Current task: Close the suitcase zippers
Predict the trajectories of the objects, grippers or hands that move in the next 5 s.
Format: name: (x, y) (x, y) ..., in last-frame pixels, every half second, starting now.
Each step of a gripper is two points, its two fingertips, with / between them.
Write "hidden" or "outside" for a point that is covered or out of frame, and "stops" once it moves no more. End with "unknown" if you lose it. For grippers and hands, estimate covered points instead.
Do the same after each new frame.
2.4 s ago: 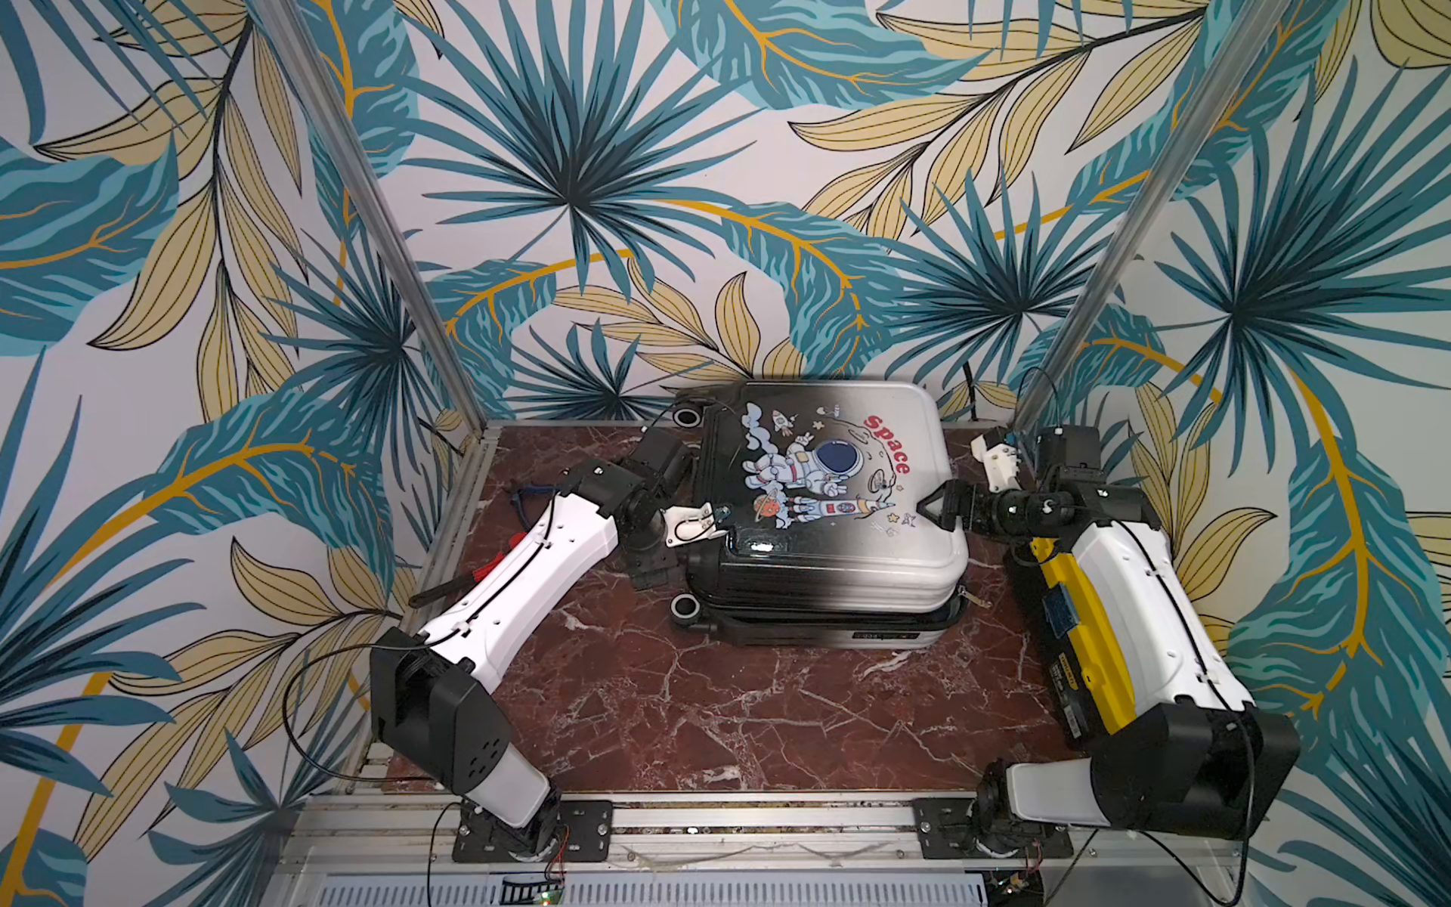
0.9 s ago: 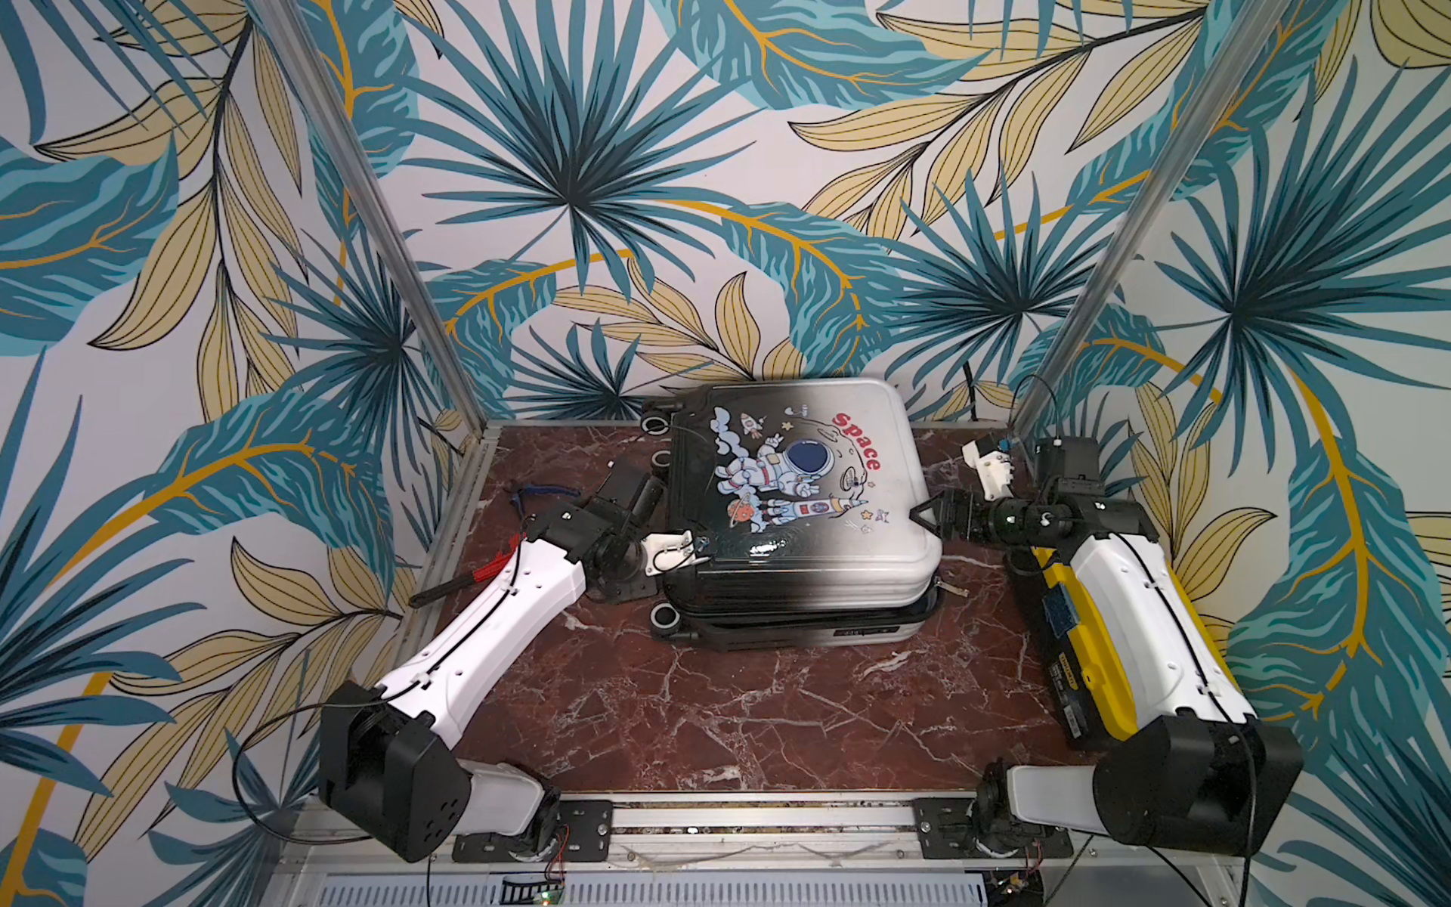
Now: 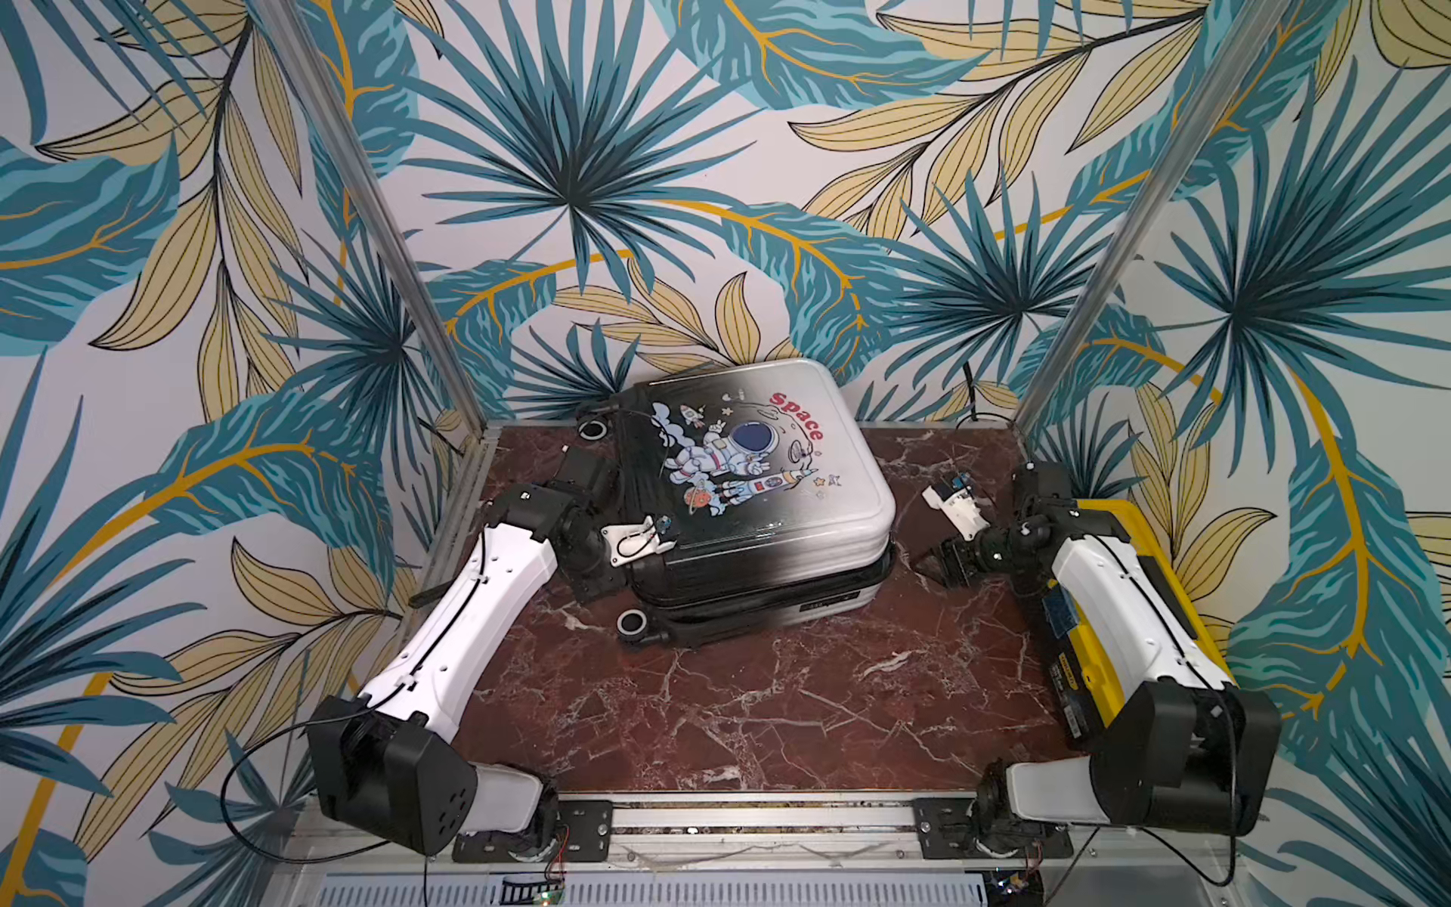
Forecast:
black and silver astronaut suitcase: (746, 501) (754, 491) (758, 487) (759, 481) stops
left gripper: (694, 556)/(689, 542) (701, 536)/(697, 522) (706, 529)/(701, 516) (711, 523)/(706, 509) stops
right gripper: (909, 560)/(909, 565) (898, 554)/(898, 558) (900, 535)/(900, 540) (900, 526)/(900, 531) (900, 524)/(900, 528) (902, 515)/(902, 519) (902, 526)/(902, 531) (902, 537)/(902, 542) (897, 549)/(897, 553) (889, 560)/(889, 565) (882, 558)/(882, 562)

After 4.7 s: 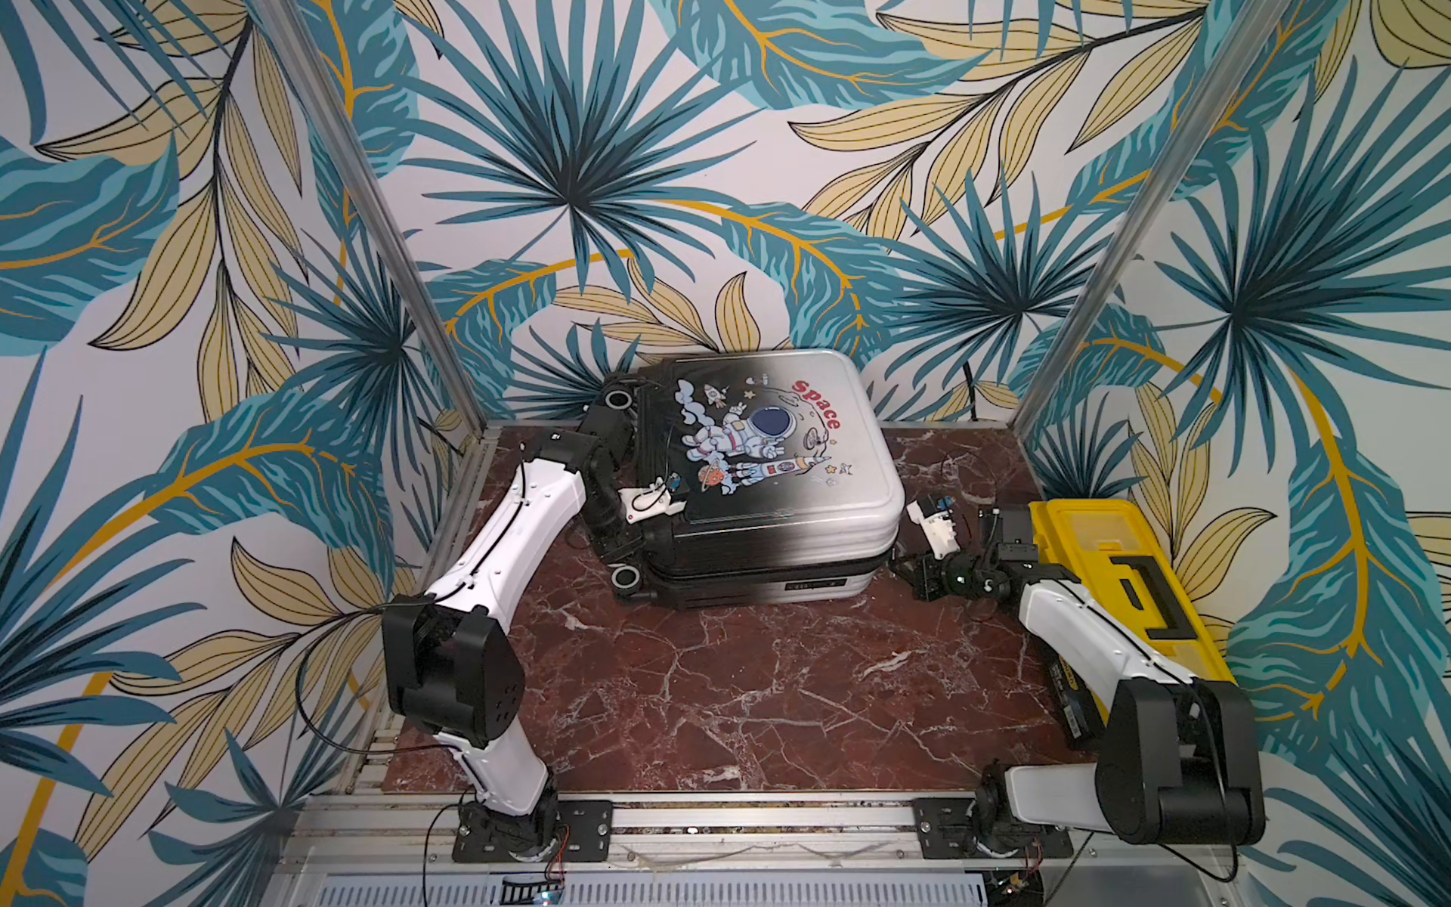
right gripper: (886, 565)/(886, 569) (880, 553)/(880, 558) (905, 542)/(905, 546) (902, 533)/(902, 538) (899, 524)/(899, 529) (898, 519)/(898, 523) (901, 516)/(901, 521) (904, 515)/(904, 519) (902, 519)/(902, 523) (895, 528)/(894, 532) (889, 537)/(886, 542)

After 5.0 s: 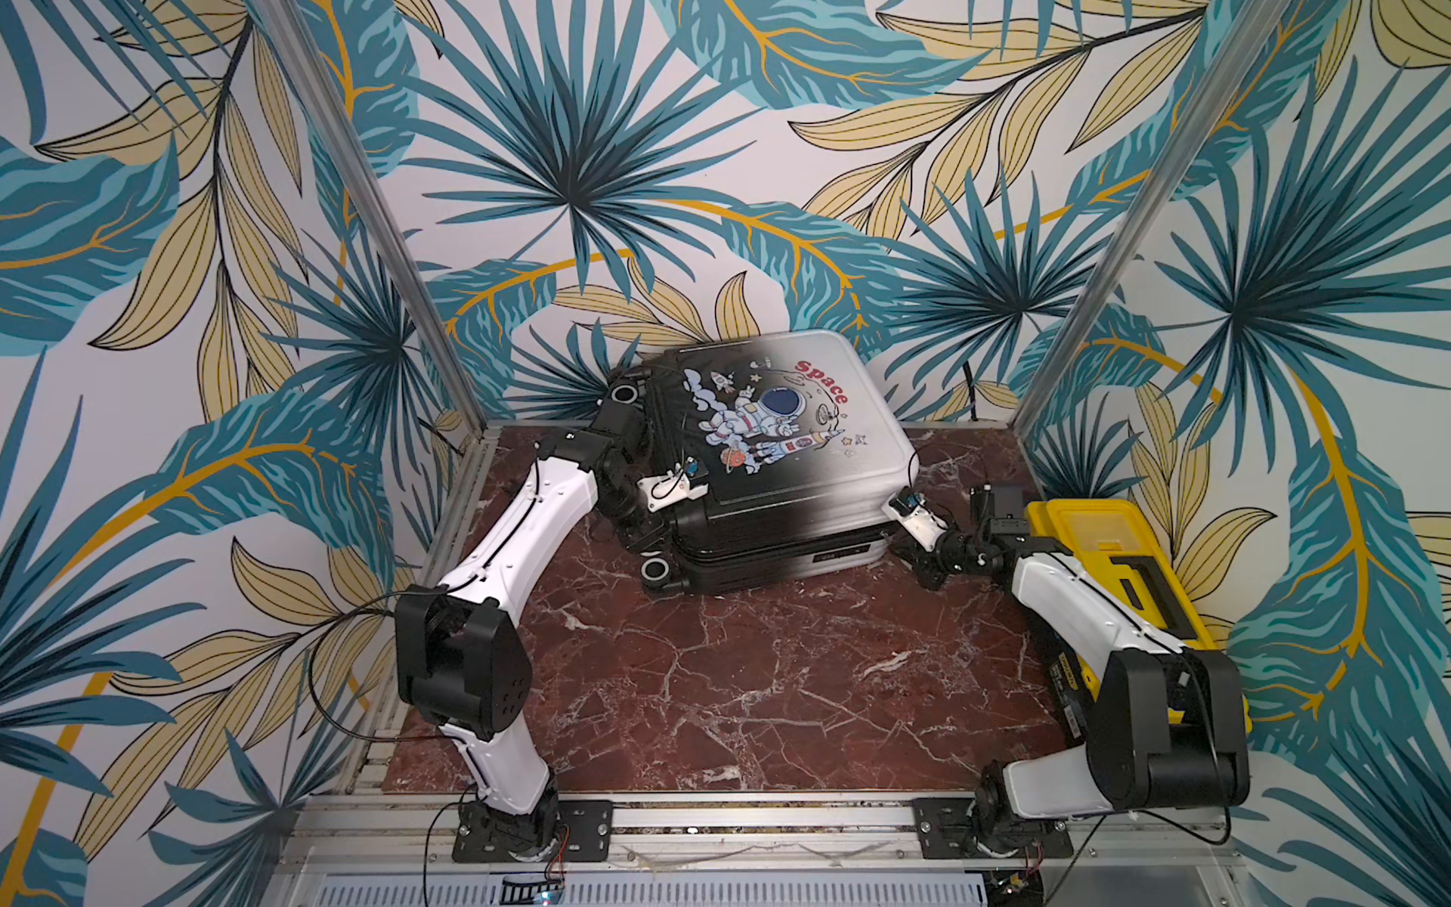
black and silver astronaut suitcase: (769, 463) (774, 468) (781, 475) (790, 484) stops
left gripper: (723, 508)/(719, 494) (734, 519)/(729, 505) (756, 534)/(749, 520) (769, 544)/(763, 530) stops
right gripper: (889, 537)/(886, 542) (845, 561)/(842, 566) (797, 586)/(795, 591) (787, 610)/(785, 614) (826, 612)/(822, 616) (842, 590)/(837, 594) (834, 580)/(832, 585) (834, 580)/(832, 585) (828, 584)/(826, 589) (820, 595)/(817, 599) (822, 602)/(818, 607)

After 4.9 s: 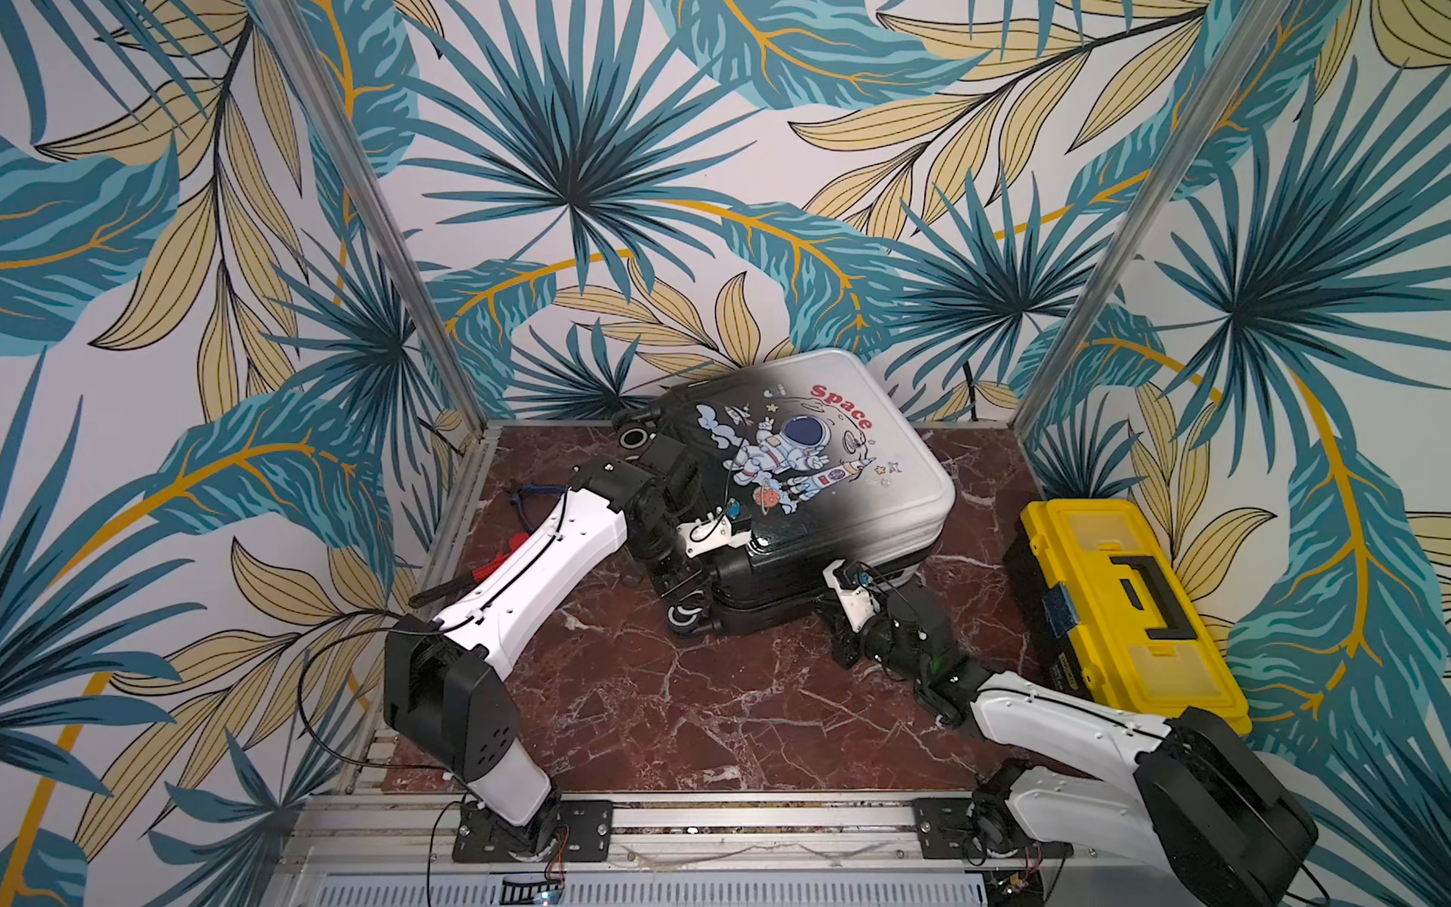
black and silver astronaut suitcase: (791, 494) (807, 493) (817, 492) (819, 494) (822, 493) (823, 492) (826, 495) (834, 498) (843, 502) stops
left gripper: (759, 553)/(753, 540) (774, 545)/(767, 532) (781, 541)/(774, 527) (779, 544)/(772, 531) (781, 541)/(774, 528) (780, 536)/(774, 522) (782, 542)/(775, 528) (799, 555)/(792, 542) (826, 581)/(824, 566) (777, 524)/(773, 508) (724, 453)/(715, 438)
right gripper: (816, 603)/(812, 608) (839, 600)/(834, 604) (848, 599)/(843, 603) (839, 603)/(834, 608) (848, 604)/(843, 608) (869, 600)/(864, 604) (836, 609)/(832, 614) (782, 620)/(777, 625) (780, 627)/(776, 631) (794, 632)/(789, 636) (806, 637)/(801, 641)

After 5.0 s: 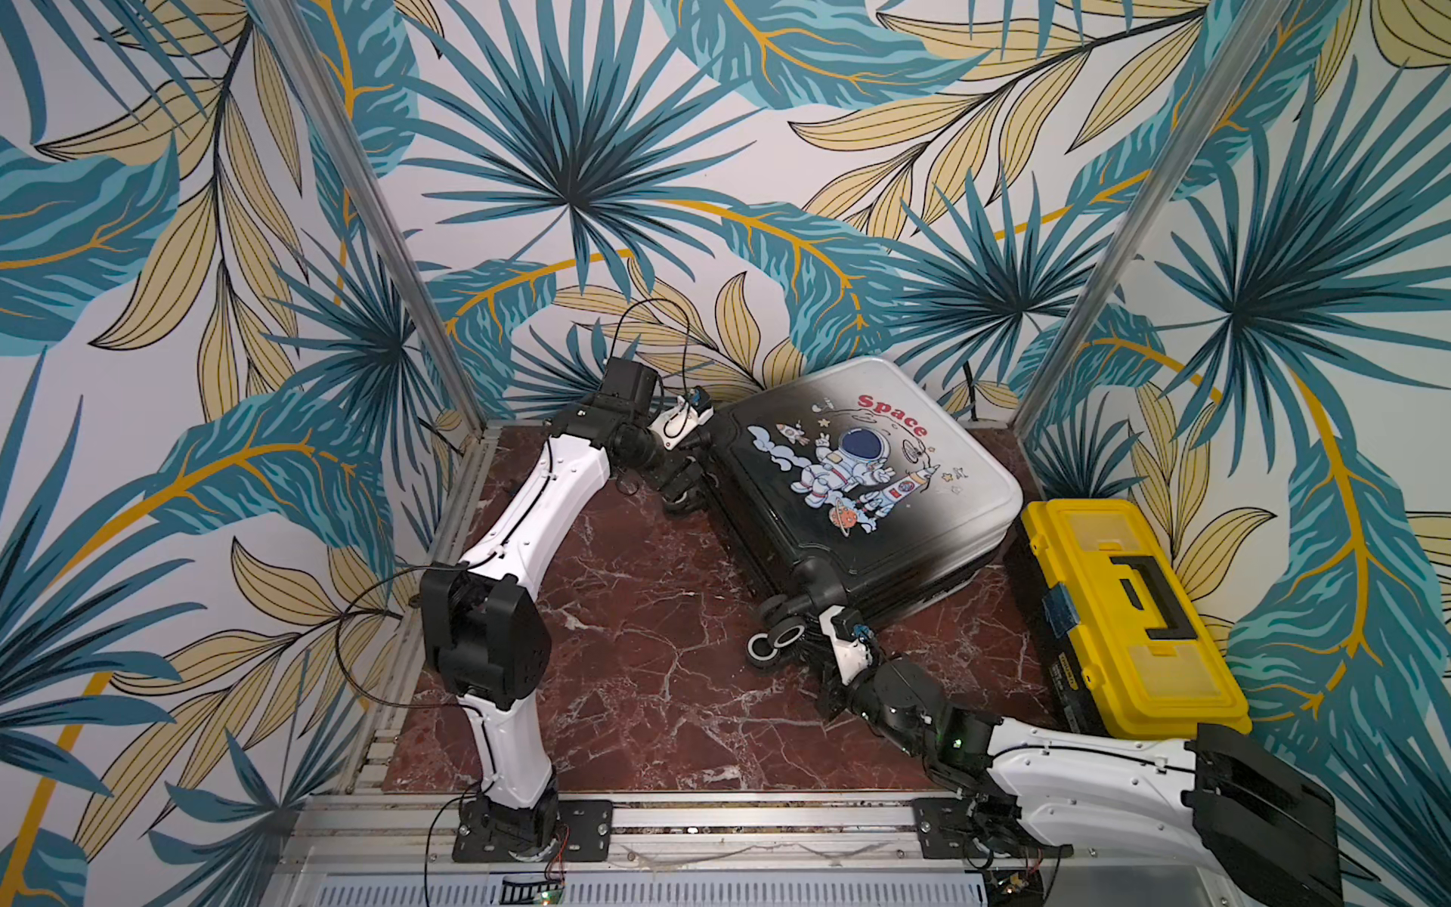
black and silver astronaut suitcase: (852, 506) (852, 507) (852, 508) (839, 508) (795, 510) (792, 510) (795, 510) (799, 510) (815, 511) (831, 512) (837, 512)
left gripper: (723, 451)/(714, 435) (722, 448)/(713, 433) (721, 449)/(712, 433) (707, 463)/(699, 447) (672, 506)/(666, 490) (675, 532)/(674, 514) (683, 548)/(685, 530) (690, 556)/(692, 538) (702, 551)/(704, 533) (714, 544)/(716, 526) (719, 542)/(721, 524)
right gripper: (807, 637)/(803, 642) (813, 640)/(808, 645) (815, 641)/(811, 645) (818, 639)/(814, 644) (838, 637)/(833, 642) (844, 637)/(840, 642) (851, 635)/(847, 640) (845, 629)/(841, 634) (858, 635)/(853, 639) (850, 652)/(847, 656) (835, 644)/(831, 649)

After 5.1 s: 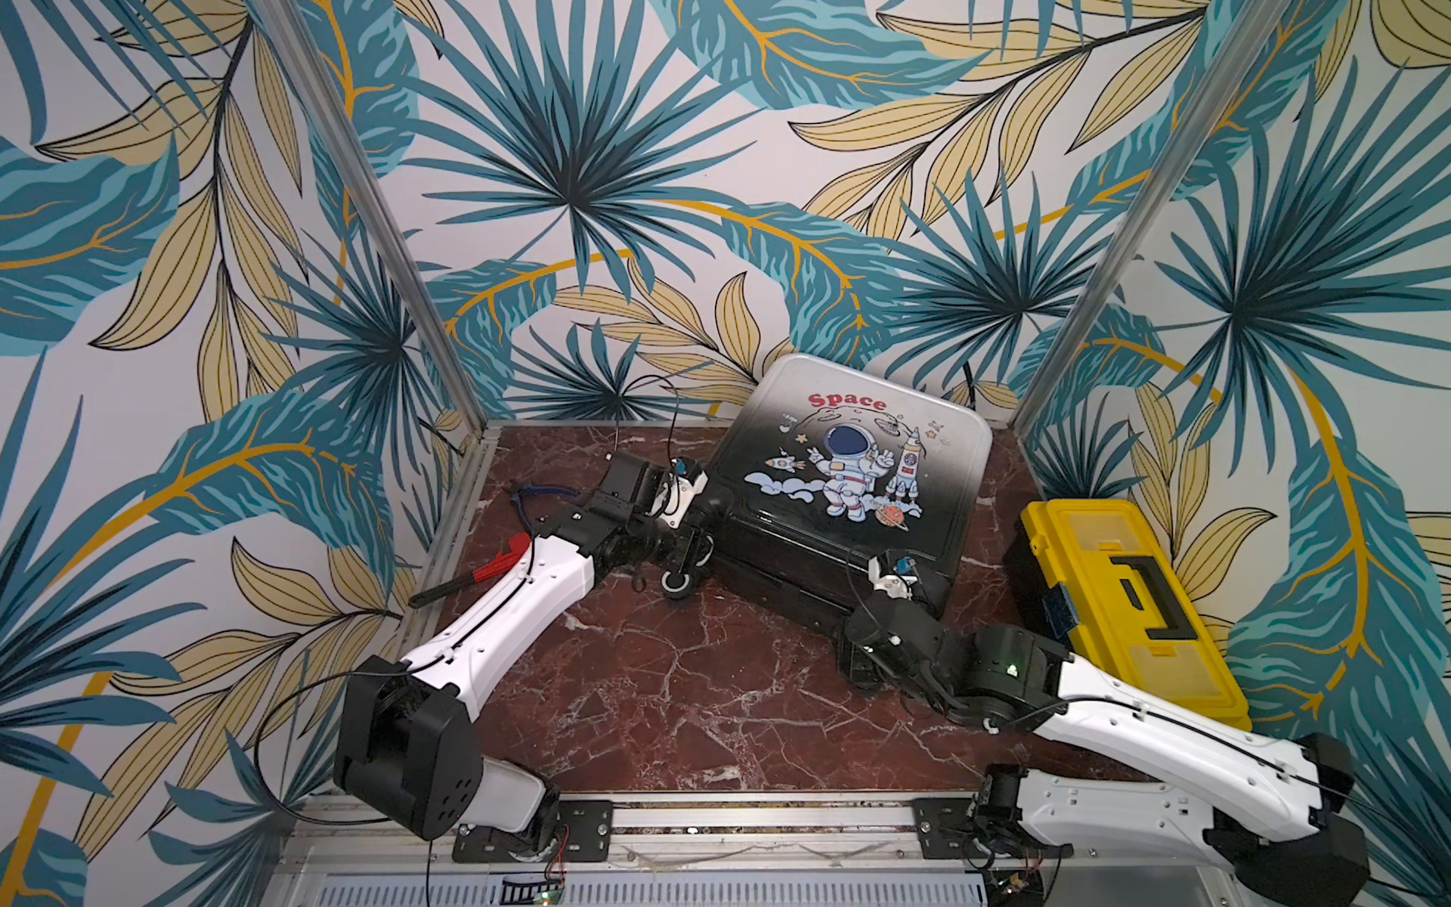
black and silver astronaut suitcase: (837, 512) (835, 514) (838, 513) (838, 497) (843, 482) stops
left gripper: (719, 542)/(721, 524) (715, 555)/(717, 537) (729, 572)/(731, 554) (740, 565)/(740, 546) (745, 546)/(745, 528) (751, 544)/(751, 526) (755, 544)/(755, 526) (754, 543)/(754, 525) stops
right gripper: (837, 637)/(832, 642) (829, 662)/(826, 666) (866, 610)/(862, 615) (887, 568)/(883, 573) (885, 571)/(881, 575) (898, 595)/(893, 600) (898, 590)/(893, 594) (895, 590)/(890, 594) (869, 586)/(865, 591) (807, 571)/(803, 575) (762, 565)/(757, 569)

